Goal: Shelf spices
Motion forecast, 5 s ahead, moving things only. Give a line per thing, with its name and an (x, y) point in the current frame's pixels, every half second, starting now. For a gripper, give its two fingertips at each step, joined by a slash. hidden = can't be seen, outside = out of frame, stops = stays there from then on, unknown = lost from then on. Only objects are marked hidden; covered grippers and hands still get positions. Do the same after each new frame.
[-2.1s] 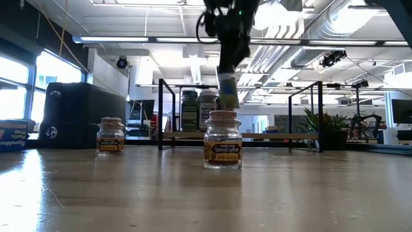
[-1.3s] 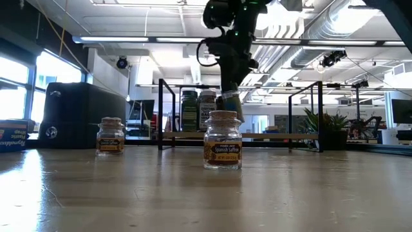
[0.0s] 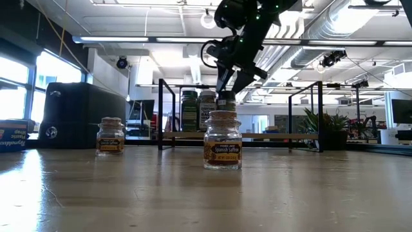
corked glass saffron jar: hidden hidden hidden hidden hidden (400, 102) (265, 72) (255, 109) (249, 121) (249, 123) (247, 124)
robot's right gripper: (218, 92)/(230, 96) (228, 62)/(240, 68) outside outside outside outside/(409, 110) (257, 72)/(267, 77) (245, 118)/(253, 120) (240, 123)/(251, 126) (241, 116)/(251, 119) (260, 116)/(267, 117)

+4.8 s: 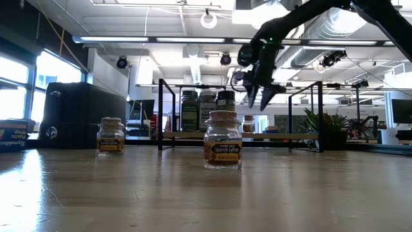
corked glass saffron jar: (223, 140) (223, 140) (223, 140) (223, 140) (223, 140) (223, 140) (232, 133) (243, 124) (254, 115) (251, 118) (247, 122)
robot's right gripper: (250, 108)/(260, 111) (256, 125)/(260, 126) (251, 118)/(256, 119) (235, 30)/(237, 34) outside/(244, 6) (226, 88)/(212, 104) (222, 143)/(215, 146) (238, 80)/(242, 85) (250, 116)/(256, 118) (241, 120)/(250, 123) (246, 102)/(253, 106)

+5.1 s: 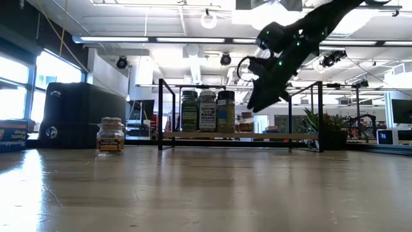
corked glass saffron jar: (110, 137) (110, 137) (110, 137) (110, 137) (110, 137) (142, 136) (173, 135) (215, 136) (271, 140) (283, 140) (280, 141)
robot's left gripper: outside outside outside outside (94, 67)/(83, 53) (97, 136)/(96, 139) (147, 142)/(151, 140) (240, 144)/(249, 141) (273, 135)/(293, 130) (240, 54)/(259, 39) (183, 14)/(202, 0)
robot's right gripper: (248, 108)/(253, 111) (246, 121)/(247, 122) (239, 90)/(240, 91) (240, 34)/(241, 36) (277, 24)/(277, 26) (303, 20)/(303, 21) (306, 20)/(306, 21) (307, 21)/(308, 22) (312, 26)/(312, 27) (327, 74)/(322, 80) (291, 121)/(283, 123)

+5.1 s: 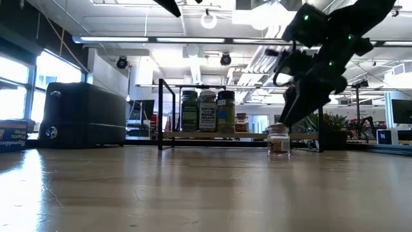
corked glass saffron jar: (279, 141) (278, 141) (267, 118) (249, 115) (241, 122) stops
robot's left gripper: (181, 16)/(201, 2) (183, 19)/(201, 8) stops
robot's right gripper: (287, 126)/(280, 127) (272, 132)/(269, 134) (261, 113)/(261, 116) (243, 110)/(247, 112) (233, 104)/(239, 106) (249, 104)/(250, 106) (238, 114)/(238, 114) (239, 117)/(240, 118) (252, 96)/(253, 97) (253, 114)/(254, 115) (247, 121)/(249, 121)

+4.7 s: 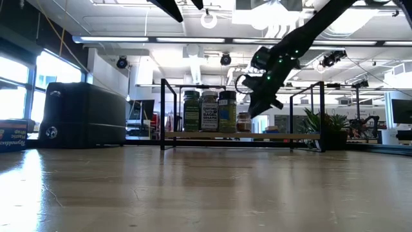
robot's left gripper: (183, 21)/(202, 9) (183, 21)/(201, 8) (183, 21)/(201, 8) (183, 21)/(201, 8) (183, 21)/(202, 8) (183, 20)/(202, 8) (183, 20)/(202, 7) (156, 13)/outside outside outside outside
robot's right gripper: (247, 118)/(249, 119) (249, 117)/(251, 118) (254, 121)/(256, 121) (250, 119)/(252, 120) (251, 98)/(251, 99) (246, 112)/(247, 113) (246, 112)/(247, 113) (256, 81)/(256, 82) (263, 70)/(263, 72) (265, 71)/(266, 73) (266, 72)/(266, 73)

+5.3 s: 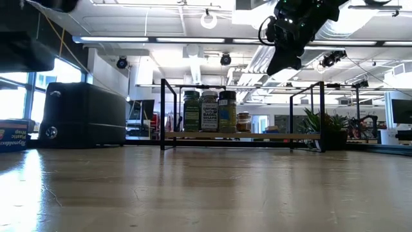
corked glass saffron jar: hidden (35, 137) (122, 132) (216, 126) (241, 134) (234, 139) (232, 140) (232, 140) (232, 140) (236, 135) (283, 80)
robot's left gripper: outside (54, 149)/(12, 150) (124, 134)/(104, 130) (236, 125)/(240, 120) (253, 119)/(261, 115) (251, 68)/(263, 55) outside outside outside stops
robot's right gripper: (267, 73)/(268, 74) (281, 57)/(282, 58) (306, 52)/(307, 53) (308, 49)/(309, 51) (308, 49)/(309, 51) (307, 40)/(307, 42) (276, 37)/(271, 44) (243, 102)/(230, 107) (232, 136)/(224, 137) (230, 132)/(227, 135) (277, 78)/(274, 82)

